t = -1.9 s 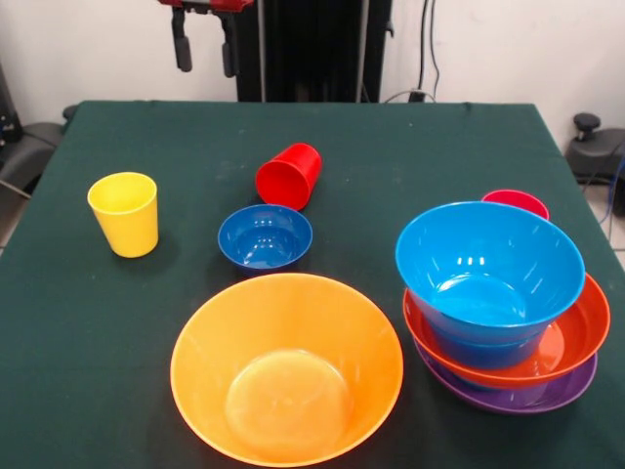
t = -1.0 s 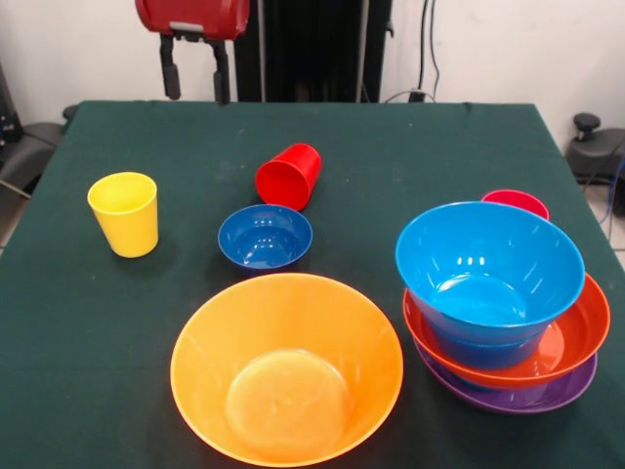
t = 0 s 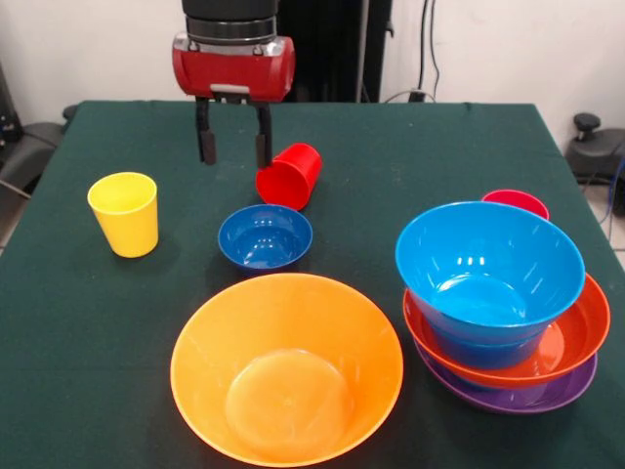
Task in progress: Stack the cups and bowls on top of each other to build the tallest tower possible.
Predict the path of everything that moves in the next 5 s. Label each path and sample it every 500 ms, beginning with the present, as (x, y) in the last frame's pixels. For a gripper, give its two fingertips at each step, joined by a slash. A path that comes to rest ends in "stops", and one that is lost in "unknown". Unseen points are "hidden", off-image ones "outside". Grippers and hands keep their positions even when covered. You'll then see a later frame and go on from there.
gripper: (260, 167)/(220, 163) (271, 203)/(228, 199) (248, 239)/(204, 233) (185, 290)/(141, 281) (150, 339)/(106, 328) (156, 363)/(114, 352) (159, 363)/(117, 351) (161, 364)/(120, 352) (175, 369)/(134, 358) (176, 374)/(135, 362) (186, 370)/(145, 358)

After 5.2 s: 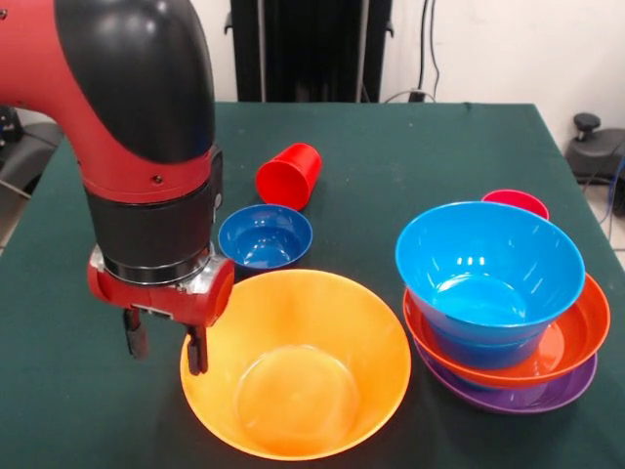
large orange bowl: (296, 364) (296, 364) (286, 367) (270, 370) (273, 386) (281, 401) (273, 390) (240, 318) (219, 259) (220, 173) (237, 106)
gripper: (193, 369)/(150, 357) (198, 375)/(155, 363) (201, 409)/(160, 397) (197, 410)/(158, 398) (183, 405)/(167, 400) (181, 401)/(172, 398) (178, 361)/(174, 360) (146, 286)/(146, 286) (120, 213)/(120, 213) (117, 128)/(117, 128) (132, 38)/(132, 38)

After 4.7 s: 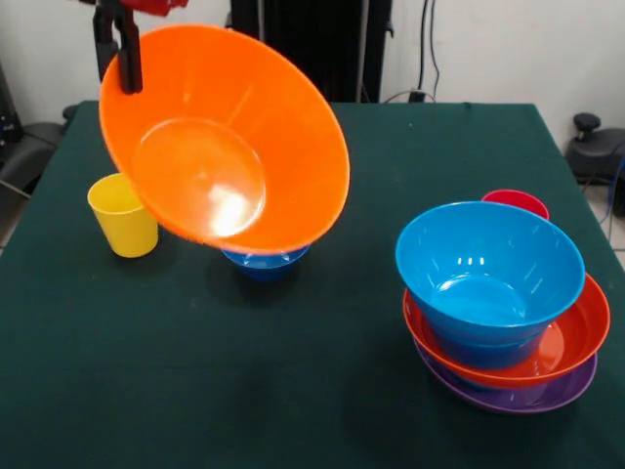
large orange bowl: (224, 139) (247, 84) (266, 65) (295, 73) (332, 80) (364, 83) (397, 85) (426, 95) (441, 118) (448, 149) (461, 162)
gripper: (121, 87)/(121, 87) (141, 17)/(141, 17) (169, 0)/(169, 0) (200, 17)/(200, 17) (242, 28)/(242, 28) (276, 29)/(276, 29) (299, 29)/(299, 29) (336, 31)/(336, 31) (352, 61)/(352, 61) (359, 97)/(359, 97) (366, 109)/(366, 109)

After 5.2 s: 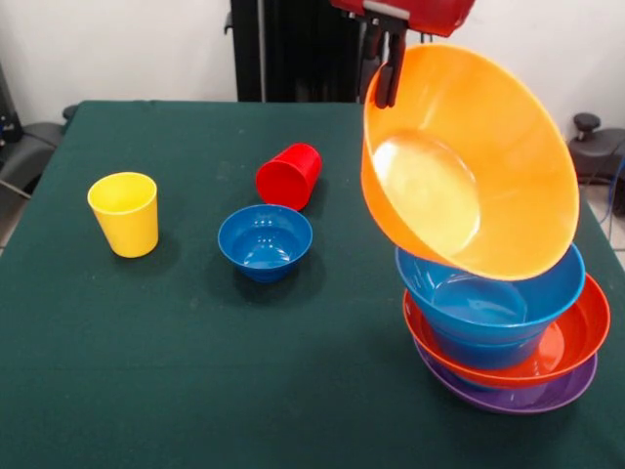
large orange bowl: (468, 163) (478, 153) (469, 154) (478, 163) (499, 181) (503, 193) (507, 193) (507, 194) (481, 200) (387, 175) (201, 125)
gripper: (375, 102)/(375, 102) (385, 92)/(385, 92) (376, 90)/(376, 90) (390, 101)/(390, 101) (408, 113)/(408, 113) (410, 121)/(410, 121) (417, 120)/(417, 120) (422, 124)/(422, 124) (393, 126)/(393, 126) (327, 102)/(327, 102) (130, 30)/(130, 30)

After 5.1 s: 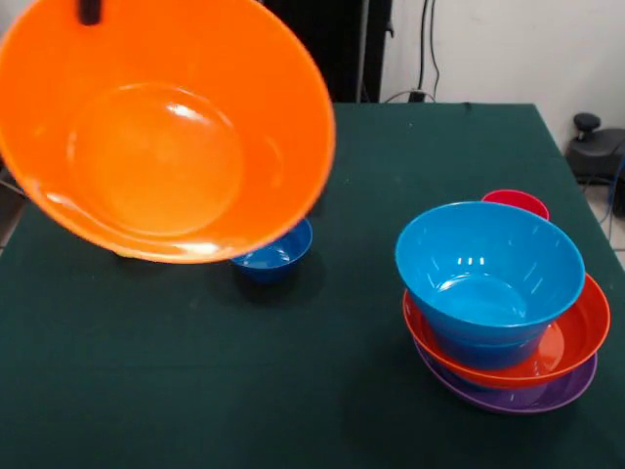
large orange bowl: (164, 115) (71, 131) (106, 178) (138, 219) (147, 270) (173, 302) (190, 309) (192, 310) (186, 311) (172, 314) (172, 314)
gripper: (78, 17)/(78, 17) outside (17, 95)/(17, 95) (55, 145)/(55, 145) (61, 205)/(61, 205) (99, 244)/(99, 244) (143, 276)/(117, 258) (139, 279)/(113, 262) (136, 233)/(108, 216) (129, 122)/(98, 105) (153, 93)/(118, 78)

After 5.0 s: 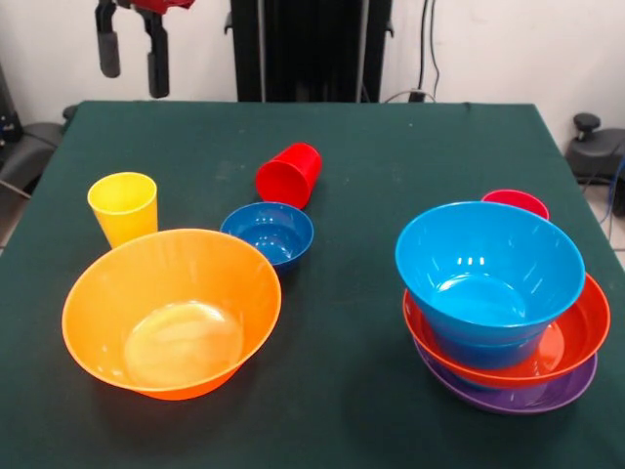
gripper: (153, 93)/(118, 78) (218, 106)/(181, 91) (246, 127)/(209, 114) (271, 160)/(235, 147) (313, 181)/(277, 167) (300, 217)/(266, 202) (290, 245)/(258, 229) (304, 253)/(271, 236) (332, 260)/(298, 244) (334, 288)/(301, 271) (320, 270)/(290, 253)

